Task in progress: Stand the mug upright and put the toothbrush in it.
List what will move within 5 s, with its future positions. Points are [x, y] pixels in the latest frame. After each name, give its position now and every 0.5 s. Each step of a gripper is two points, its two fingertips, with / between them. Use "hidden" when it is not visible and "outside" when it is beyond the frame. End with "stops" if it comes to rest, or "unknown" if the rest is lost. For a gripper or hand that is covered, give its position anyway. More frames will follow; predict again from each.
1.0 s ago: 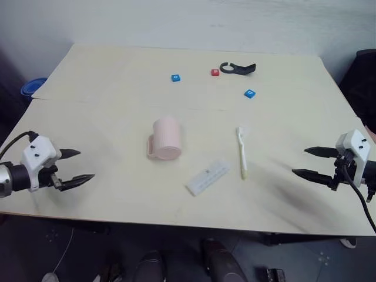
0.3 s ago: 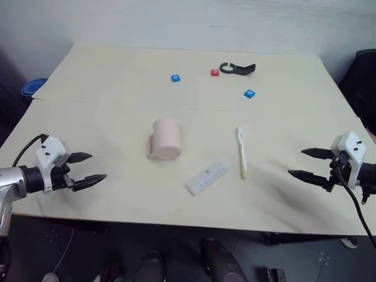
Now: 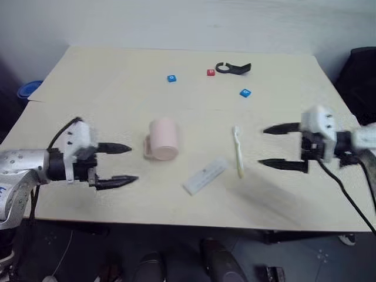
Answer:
pink mug: [163, 139] [163, 139] [159, 139] [152, 141] [152, 140] [167, 139] [163, 139] [168, 138] [178, 137] [184, 136] [192, 133]
white toothbrush: [239, 152] [239, 152] [235, 152] [227, 150] [229, 151] [243, 153] [239, 152] [244, 154] [252, 156] [257, 157] [257, 157]
flat translucent white case: [206, 176] [206, 176] [203, 176] [196, 176] [193, 179] [295, 124] [317, 153] [323, 161] [330, 165] hidden hidden
left gripper: [132, 149]/[139, 178] [146, 162]/[141, 197] [147, 159]/[145, 193] [151, 153]/[148, 187] [154, 152]/[152, 186] [170, 144]/[169, 178] [157, 133]/[163, 158] [135, 128]/[148, 138] [154, 139]/[159, 141] [168, 136]/[170, 139] [178, 130]/[178, 140]
right gripper: [263, 132]/[257, 161] [198, 153]/[210, 177] [204, 158]/[220, 180] [196, 163]/[210, 183] [195, 169]/[201, 184] [302, 129]/[292, 136] [308, 143]/[297, 155] [276, 131]/[262, 154] [250, 141]/[243, 165] [250, 146]/[242, 169] [255, 144]/[245, 168]

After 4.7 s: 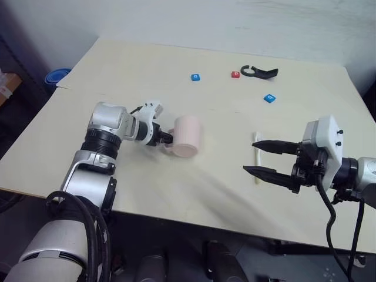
pink mug: [186, 136] [196, 131] [206, 125] [208, 128] [200, 143] [198, 150] [196, 151] [191, 151] [188, 151] [186, 150] [185, 151]
white toothbrush: [257, 157] [257, 157] [256, 157] [256, 156] [255, 156] [252, 155] [250, 155] [248, 154] [226, 135] [169, 99] [179, 118]
flat translucent white case: hidden hidden hidden hidden hidden hidden [329, 164] [324, 161] [322, 161] [321, 159] [319, 158]
left gripper: [172, 137]/[174, 140] [181, 125]/[181, 140] [191, 113]/[189, 141] [194, 113]/[190, 148] [181, 128]/[182, 161] [155, 135]/[171, 158] [147, 139]/[148, 172] [156, 139]/[153, 175] [153, 126]/[154, 160] [140, 112]/[149, 140] [141, 111]/[149, 140]
right gripper: [251, 145]/[243, 167] [258, 144]/[247, 169] [265, 143]/[252, 170] [269, 142]/[254, 170] [268, 142]/[252, 167] [262, 145]/[245, 163] [254, 141]/[235, 147] [246, 145]/[234, 148] [222, 127]/[217, 130] [167, 91]/[161, 95] [171, 101]/[160, 112]

